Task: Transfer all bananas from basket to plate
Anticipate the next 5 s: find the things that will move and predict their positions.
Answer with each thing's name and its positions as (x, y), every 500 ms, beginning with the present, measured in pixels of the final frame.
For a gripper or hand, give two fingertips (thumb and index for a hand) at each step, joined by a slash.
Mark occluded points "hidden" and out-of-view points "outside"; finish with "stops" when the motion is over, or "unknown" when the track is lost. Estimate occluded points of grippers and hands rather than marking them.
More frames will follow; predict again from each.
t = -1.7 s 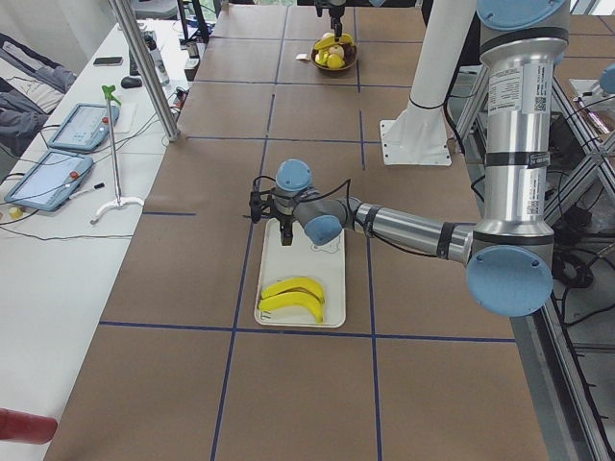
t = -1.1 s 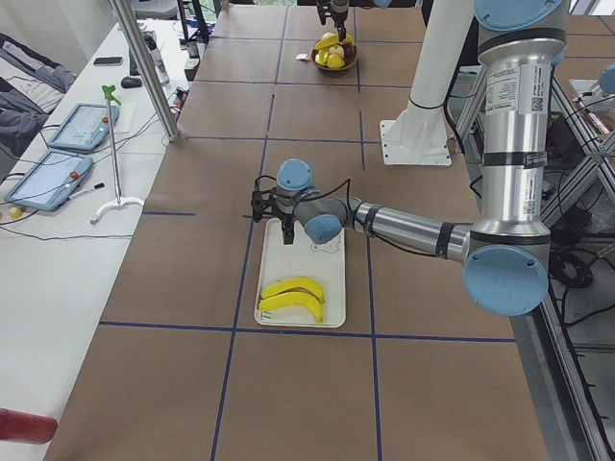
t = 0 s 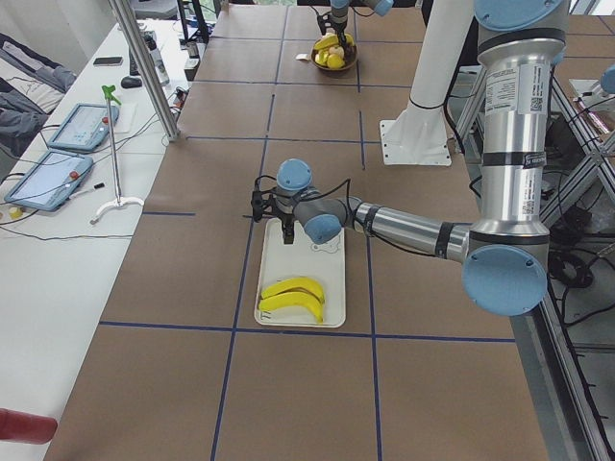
yellow banana: (326, 42) (327, 42) (327, 42) (323, 40) (317, 37) (311, 35) hidden hidden hidden hidden (310, 109)
robot's left gripper: (286, 240)/(285, 214) (286, 240)/(285, 214) (286, 239)/(285, 214) (287, 239)/(285, 214) (286, 238)/(285, 213) (285, 227)/(285, 202) (286, 190)/(285, 166) (297, 149)/(297, 125) (305, 122)/(303, 99) (305, 114)/(302, 92) (304, 113)/(302, 91)
robot's right gripper: (342, 46)/(338, 36) (343, 47)/(339, 37) (344, 47)/(340, 38) (342, 45)/(339, 38) (337, 35)/(334, 28) (328, 41)/(327, 35) (311, 61)/(312, 57) (309, 78)/(310, 78) (317, 98)/(318, 100) (323, 108)/(323, 110) (324, 112)/(325, 114)

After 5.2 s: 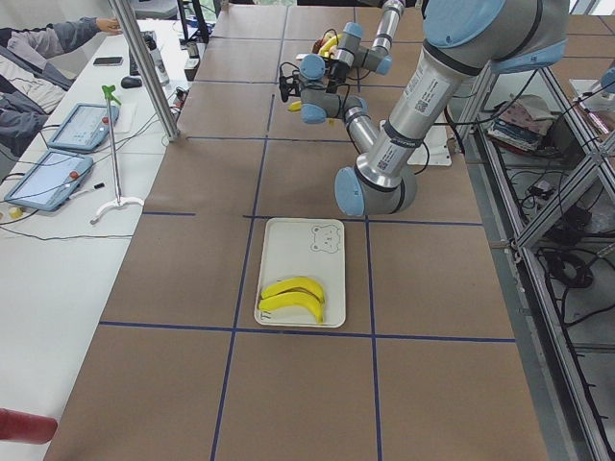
yellow banana: (310, 109) (310, 107) (309, 107) (309, 107) (309, 107) (304, 114) (297, 126) (290, 146) (292, 165) (300, 194) (292, 226)
hand on the right: (116, 31)/(123, 26) (48, 44)/(45, 37) (20, 49)/(13, 41) stops
robot's left gripper: (307, 113)/(304, 92) (309, 114)/(307, 95) (308, 112)/(306, 99) (307, 110)/(306, 103) (307, 109)/(306, 102) (304, 112)/(303, 105) (295, 128)/(293, 120) (283, 153)/(281, 146) (287, 175)/(283, 169) (295, 206)/(291, 200) (284, 239)/(278, 232)
robot's right gripper: (324, 112)/(325, 114) (324, 111)/(324, 114) (323, 111)/(324, 114) (323, 111)/(324, 114) (320, 107)/(321, 112) (320, 105)/(321, 109) (320, 93)/(323, 94) (314, 82)/(319, 80) (311, 71)/(315, 62) (313, 45)/(314, 35) (315, 36)/(315, 27)

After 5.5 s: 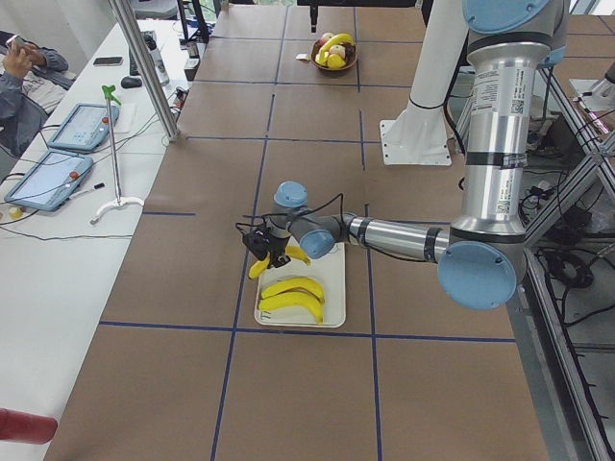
yellow banana: (279, 257) (280, 264) (282, 270) stops
hand on the left: (15, 47)/(25, 51) (25, 51)/(33, 57) (34, 56)/(41, 63) outside outside outside outside outside outside outside outside
hand on the right: (24, 52)/(17, 44) (70, 38)/(69, 30) (115, 24)/(119, 16) (100, 22)/(105, 15) (85, 20)/(90, 15) outside outside outside outside outside outside
robot's left gripper: (270, 268)/(264, 261) (271, 276)/(264, 269) (278, 282)/(264, 267) (282, 261)/(264, 240) (290, 214)/(280, 192) (306, 182)/(300, 161) (308, 175)/(303, 154) stops
robot's right gripper: (315, 34)/(315, 26) (315, 33)/(315, 25) (315, 34)/(315, 25) (315, 33)/(315, 25) (317, 30)/(316, 21) (328, 24)/(324, 15) (334, 25)/(330, 16) (336, 28)/(332, 19) (339, 29)/(336, 21) (339, 33)/(337, 24) (344, 39)/(339, 29)

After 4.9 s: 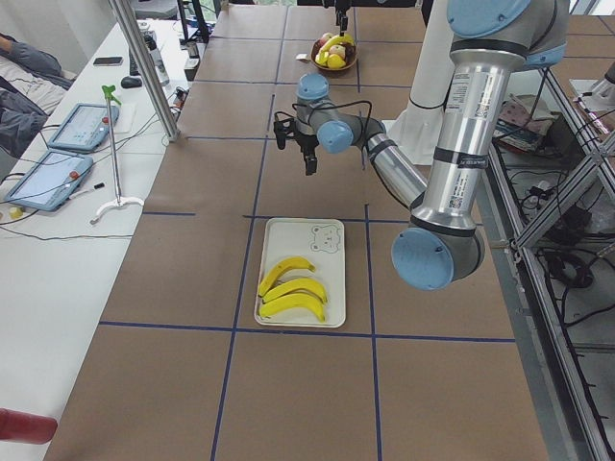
yellow banana: (336, 41) (335, 41) (334, 41) (334, 41) (332, 40) (329, 39) (321, 39) (307, 39) (298, 54) (292, 74) (303, 93)
robot's left gripper: (309, 175)/(304, 154) (310, 175)/(305, 154) (310, 175)/(305, 154) (310, 175)/(305, 154) (310, 176)/(305, 155) (310, 176)/(305, 155) (310, 174)/(306, 153) (312, 163)/(308, 142) (315, 146)/(312, 125) (312, 130)/(309, 108) (305, 117)/(301, 95)
robot's right gripper: (344, 39)/(339, 28) (346, 40)/(341, 29) (345, 42)/(340, 33) (347, 45)/(342, 37) (348, 47)/(343, 40) (344, 45)/(341, 41) (337, 38)/(335, 35) (319, 43)/(318, 41) (306, 55)/(306, 53) (310, 78)/(310, 78) (322, 97)/(322, 99)

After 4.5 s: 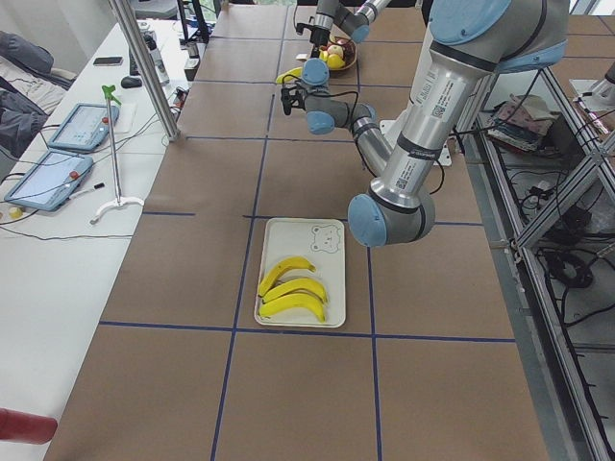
yellow banana: (292, 74) (302, 92) (309, 101) (313, 104) (314, 104) (314, 104) (314, 104) (313, 105) (313, 106) (311, 113) (309, 133)
robot's left gripper: (312, 131)/(309, 109) (305, 117)/(301, 95) (306, 114)/(301, 92) (309, 113)/(304, 94) (309, 109)/(305, 94) (308, 109)/(304, 96) (307, 107)/(304, 99) (306, 107)/(303, 99) (305, 109)/(303, 101) (302, 114)/(300, 106) (291, 132)/(287, 124)
robot's right gripper: (310, 77)/(310, 77) (321, 97)/(321, 99) (327, 106)/(327, 108) (327, 107)/(327, 109) (327, 107)/(327, 109) (327, 107)/(327, 109) (327, 107)/(327, 109) (326, 106)/(326, 109) (327, 101)/(326, 106) (327, 94)/(327, 97) (317, 82)/(321, 81)

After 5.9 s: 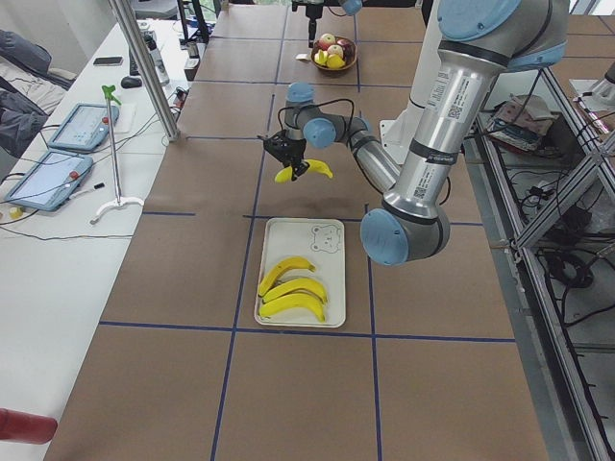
yellow banana: (304, 170) (296, 202) (290, 221) (285, 239) (279, 256) (278, 259) (278, 259) (278, 259) hidden hidden hidden
robot's left gripper: (294, 180)/(287, 175) (288, 216)/(280, 211) (271, 247)/(263, 242) (267, 272)/(259, 266) (272, 274)/(254, 259) (269, 268)/(251, 247) (268, 279)/(261, 252) (265, 303)/(271, 274) (273, 325)/(284, 293) (289, 338)/(297, 303) (287, 337)/(295, 303)
robot's right gripper: (312, 50)/(312, 44) (312, 33)/(309, 26) (312, 30)/(309, 24) (312, 30)/(309, 24) (312, 30)/(309, 23) (312, 28)/(309, 22) (313, 20)/(310, 13) (316, 8)/(312, 1) outside outside outside

